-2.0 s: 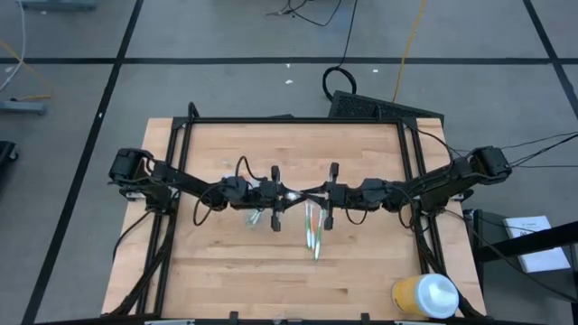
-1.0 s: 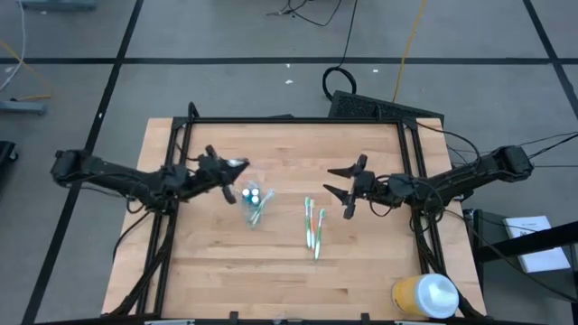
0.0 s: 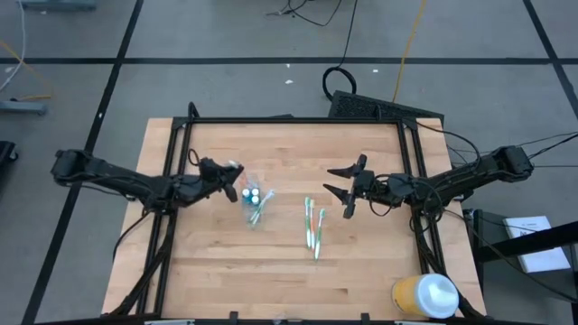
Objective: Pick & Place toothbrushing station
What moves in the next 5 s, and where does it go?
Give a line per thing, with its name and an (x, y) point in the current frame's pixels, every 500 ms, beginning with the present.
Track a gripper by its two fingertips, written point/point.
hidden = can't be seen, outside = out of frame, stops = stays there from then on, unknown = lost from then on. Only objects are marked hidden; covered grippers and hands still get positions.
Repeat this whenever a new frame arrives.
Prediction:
orange and white toothbrush: (235, 172) (238, 175) (240, 177) (242, 178) (245, 180) stops
robot's left gripper: (242, 166)/(243, 167) (244, 170)/(245, 171) (247, 174)/(248, 174) (247, 174)/(248, 175) (247, 173)/(252, 178) (242, 165)/(248, 171) (236, 163)/(243, 168) (238, 162)/(244, 167) (244, 160)/(250, 168) (241, 153)/(249, 161) (242, 156)/(249, 164)
robot's right gripper: (324, 183)/(327, 171) (324, 183)/(327, 171) (324, 183)/(327, 171) (324, 183)/(327, 171) (324, 183)/(327, 171) (324, 183)/(327, 171) (324, 183)/(327, 171) (324, 184)/(327, 171) (322, 193)/(324, 180) (312, 204)/(316, 194) (317, 214)/(324, 206)

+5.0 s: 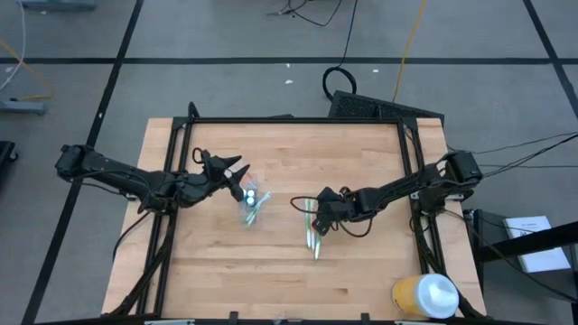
green and white toothbrush: (319, 235) (319, 235) (327, 234) (337, 228) (339, 224) (338, 224) (336, 224) (336, 225) (335, 225) (331, 221) (321, 211)

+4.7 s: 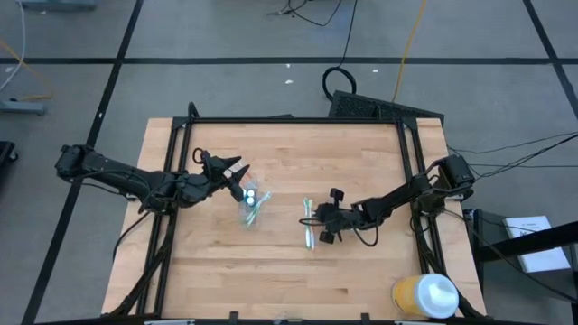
green and white toothbrush: (328, 217) (316, 208) (307, 205) (304, 205) (304, 205) (304, 205) (287, 204) (250, 205) (240, 205) (242, 207) (248, 209)
robot's left gripper: (241, 157)/(249, 165) (244, 158)/(252, 166) (284, 182)/(286, 194) (311, 197)/(311, 210) (314, 195)/(315, 207) (315, 203)/(315, 204) (297, 200)/(297, 201) (252, 200)/(253, 201) (240, 200)/(240, 201) (245, 200)/(245, 201) (247, 202)/(247, 203)
robot's right gripper: (318, 213)/(319, 212) (305, 203)/(306, 201) (302, 199)/(302, 197) (302, 200)/(302, 198) (302, 200)/(302, 198) (301, 201)/(301, 199) (310, 207)/(309, 190) (314, 201)/(315, 184) stops

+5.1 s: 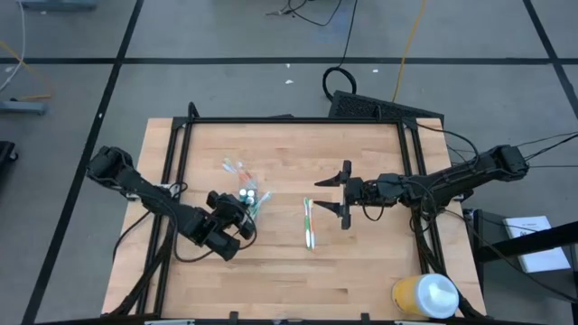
orange and white toothbrush: (312, 226) (312, 226) (312, 226) (312, 226) (312, 226) (312, 226) (315, 225) (320, 224) (326, 221) (331, 218) (322, 216)
robot's left gripper: (247, 202)/(247, 203) (244, 203)/(249, 207) (247, 199)/(253, 206) (236, 191)/(242, 199) (255, 226)/(254, 237) (252, 199)/(253, 207) stops
robot's right gripper: (314, 201)/(315, 185) (314, 201)/(315, 185) (314, 201)/(315, 185) (314, 201)/(315, 185) (300, 206)/(302, 193) (308, 204)/(315, 196) (307, 208)/(315, 200) (309, 205)/(314, 201) (311, 205)/(313, 202) (309, 204)/(309, 203) (298, 203)/(298, 203)

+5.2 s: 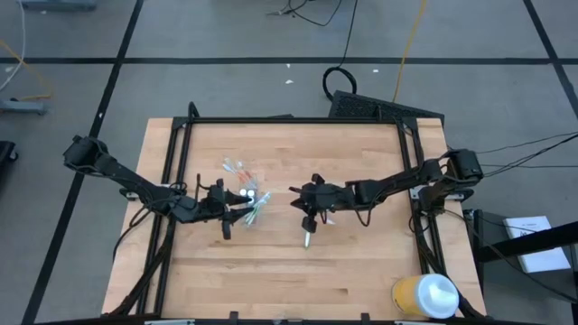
orange and white toothbrush: (315, 214) (300, 205) (298, 204) (296, 204) (294, 203) (294, 203) (294, 203) (293, 204) (278, 196) (249, 181) (236, 174)
robot's left gripper: (252, 200)/(254, 208) (253, 191)/(255, 199) (263, 198)/(263, 208) (284, 200)/(285, 217) (287, 189)/(289, 206) (289, 192)/(291, 209) (297, 197)/(298, 211) (298, 203)/(298, 204) (295, 196)/(295, 196) (256, 167)/(256, 167) (239, 165)/(239, 165)
robot's right gripper: (292, 204)/(292, 204) (288, 199)/(288, 199) (288, 197)/(288, 197) (288, 198)/(288, 198) (288, 199)/(288, 199) (288, 199)/(288, 199) (288, 199)/(288, 199) (288, 199)/(288, 199) (301, 202)/(301, 189) (312, 195)/(313, 183) (313, 191)/(314, 180)

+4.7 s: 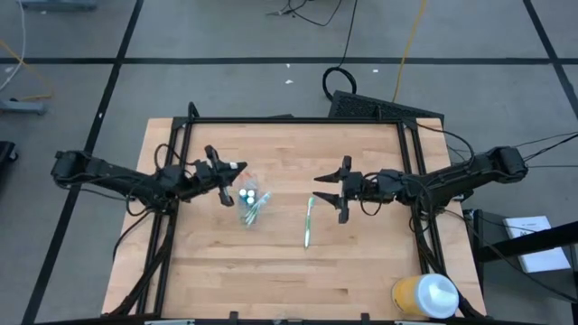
orange and white toothbrush: (237, 173) (235, 174) (239, 177) (245, 179) (247, 181) (247, 181) (249, 180) (252, 179) stops
robot's left gripper: (248, 164)/(248, 164) (241, 165)/(241, 165) (249, 169)/(249, 169) (254, 172)/(254, 172) (254, 173)/(254, 173) (253, 172)/(254, 173) (250, 166)/(253, 170) (246, 163)/(251, 175) (249, 172)/(256, 186) (253, 176)/(260, 190) (253, 175)/(260, 189)
robot's right gripper: (313, 193)/(314, 181) (313, 191)/(314, 180) (313, 191)/(314, 180) (313, 191)/(314, 180) (313, 191)/(314, 180) (313, 191)/(314, 180) (313, 191)/(314, 180) (313, 191)/(314, 180) (312, 192)/(314, 182) (300, 228)/(301, 220) (306, 250)/(307, 243)

